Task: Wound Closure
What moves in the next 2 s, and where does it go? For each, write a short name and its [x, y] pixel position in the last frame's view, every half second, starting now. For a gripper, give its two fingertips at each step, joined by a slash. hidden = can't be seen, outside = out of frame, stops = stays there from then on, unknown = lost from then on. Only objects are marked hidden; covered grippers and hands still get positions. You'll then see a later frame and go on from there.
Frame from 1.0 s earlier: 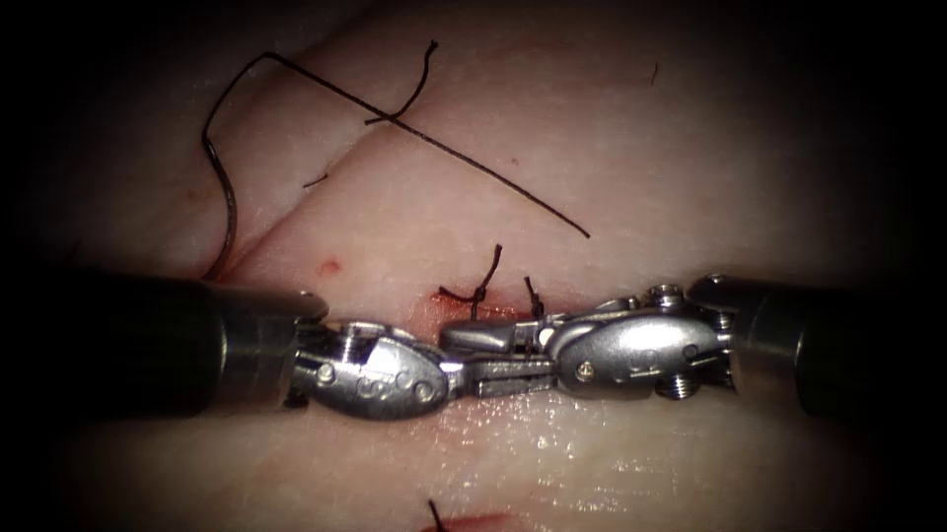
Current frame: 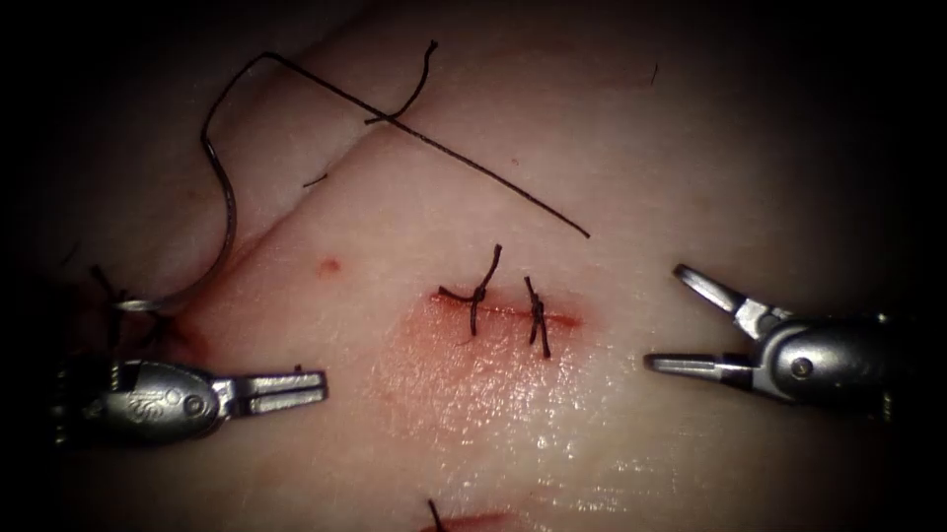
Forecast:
left gripper: [323, 377]/[326, 393] [261, 383]/[274, 434] [249, 338]/[273, 433] [358, 158]/[387, 299] [352, 186]/[367, 316]
right gripper: [676, 269]/[645, 362] [693, 265]/[659, 357] [712, 253]/[677, 346] [721, 226]/[693, 328] [718, 228]/[690, 330]

